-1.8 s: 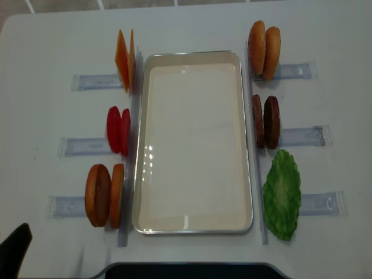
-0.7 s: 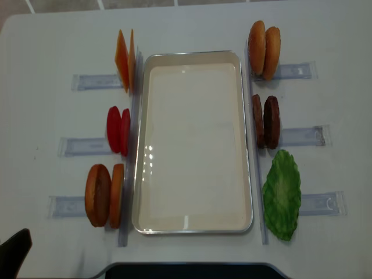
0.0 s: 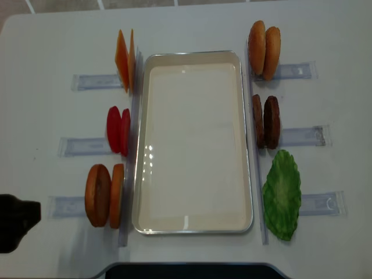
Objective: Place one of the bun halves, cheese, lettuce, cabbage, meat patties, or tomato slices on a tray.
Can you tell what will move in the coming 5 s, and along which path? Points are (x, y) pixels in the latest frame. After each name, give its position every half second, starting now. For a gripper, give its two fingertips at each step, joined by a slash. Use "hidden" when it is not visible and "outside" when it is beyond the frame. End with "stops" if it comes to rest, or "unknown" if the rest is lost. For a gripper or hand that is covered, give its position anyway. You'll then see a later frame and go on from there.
black robot gripper: (40, 206)/(10, 211) (42, 183)/(13, 187) (45, 160)/(15, 164) (40, 152)/(10, 154) (44, 152)/(13, 155) (65, 161)/(35, 162) (90, 176)/(61, 176) (111, 188)/(81, 187) (119, 189)/(90, 188) (128, 191)/(100, 189) (129, 197)/(103, 193)

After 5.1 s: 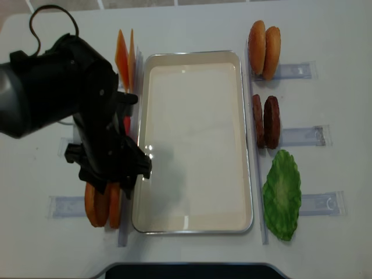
bun half with pale cut face: (117, 196) (114, 196) (112, 193) (109, 190) (113, 181) (143, 171) (180, 172) (192, 176) (195, 179) stops
black robot gripper: (129, 198)/(103, 194) (118, 199)/(106, 196) (113, 196)/(101, 193) (109, 192)/(96, 188) (111, 183)/(99, 181) (140, 174)/(127, 173) (175, 175)/(163, 174) (188, 180)/(176, 179) (192, 181)/(179, 181) stops

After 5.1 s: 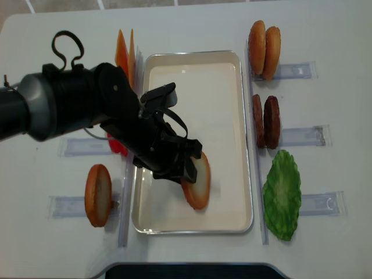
bun half with pale cut face: (196, 180) (191, 180) (191, 182) (188, 185) stops
black robot gripper: (194, 182)/(180, 183) (196, 183)/(173, 184) (197, 186)/(170, 187) (191, 188)/(161, 185) (178, 180)/(145, 172) (167, 164)/(132, 155) (148, 140)/(113, 134) (100, 106)/(64, 106) (53, 101)/(19, 102) (37, 123)/(10, 125) (20, 144)/(1, 148)

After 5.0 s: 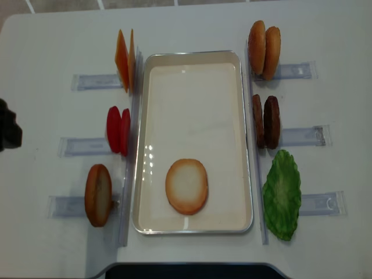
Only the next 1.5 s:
black robot gripper: (19, 146)/(0, 150) (17, 201)/(0, 207) (16, 216)/(0, 224) (15, 221)/(0, 230)

